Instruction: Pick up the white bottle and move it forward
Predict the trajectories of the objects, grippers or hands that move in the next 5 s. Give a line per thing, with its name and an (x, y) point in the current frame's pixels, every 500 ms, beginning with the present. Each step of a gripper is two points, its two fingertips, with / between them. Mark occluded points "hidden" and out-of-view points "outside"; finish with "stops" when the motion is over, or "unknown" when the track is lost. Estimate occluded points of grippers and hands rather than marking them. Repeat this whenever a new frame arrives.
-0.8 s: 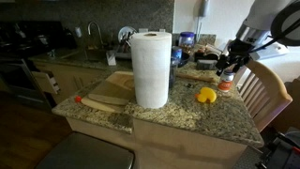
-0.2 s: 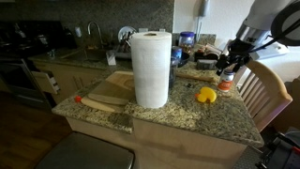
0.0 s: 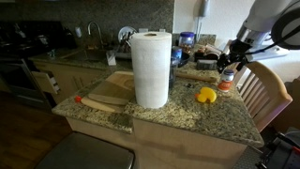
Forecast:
white bottle with orange label: (226, 81) (226, 81) (226, 81) (226, 81) (227, 80) (229, 64) (236, 24) (236, 3) (241, 13) (240, 14) (226, 14)
gripper: (236, 69)/(220, 72) (237, 71)/(220, 73) (237, 72)/(220, 74) (235, 76)/(219, 78) (231, 76)/(222, 78) (231, 65)/(222, 67) (249, 5)/(236, 6) outside (248, 10)/(236, 10) (253, 8)/(244, 7) (231, 10)/(224, 10)

